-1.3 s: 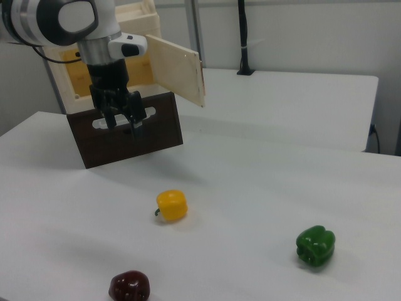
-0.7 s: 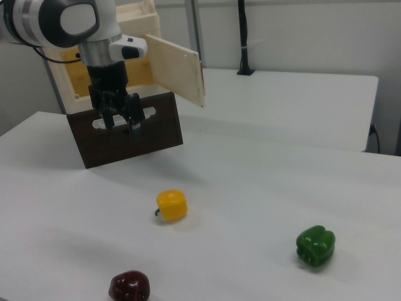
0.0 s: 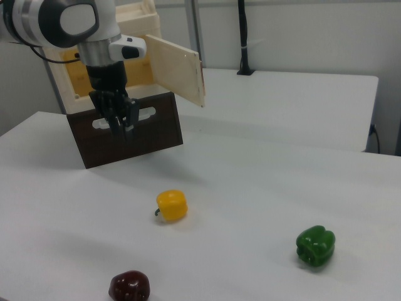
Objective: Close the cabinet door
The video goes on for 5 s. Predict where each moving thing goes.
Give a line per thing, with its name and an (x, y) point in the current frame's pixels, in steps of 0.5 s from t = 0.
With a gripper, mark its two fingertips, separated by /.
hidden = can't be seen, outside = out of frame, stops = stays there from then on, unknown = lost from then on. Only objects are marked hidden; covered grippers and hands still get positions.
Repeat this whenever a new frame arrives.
cream cabinet door: (176, 69) (176, 69) (176, 69) (176, 69) (176, 69) (171, 70) (157, 73) (143, 75) (120, 73) (115, 70) (112, 68)
gripper: (130, 138)/(117, 133) (137, 121)/(137, 121) (179, 74)/(179, 74) (206, 57)/(206, 57) (222, 67)/(222, 67) (216, 80)/(216, 80) (191, 99)/(191, 99) (151, 105)/(151, 104) (120, 99)/(119, 98) (99, 98)/(98, 97) (96, 92)/(95, 91)

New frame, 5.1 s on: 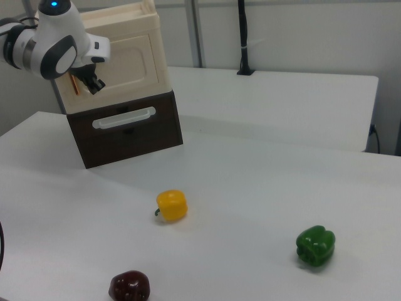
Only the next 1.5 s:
gripper: (95, 92)/(94, 91) (94, 87)/(93, 86) (100, 92)/(99, 91) (116, 119)/(115, 119)

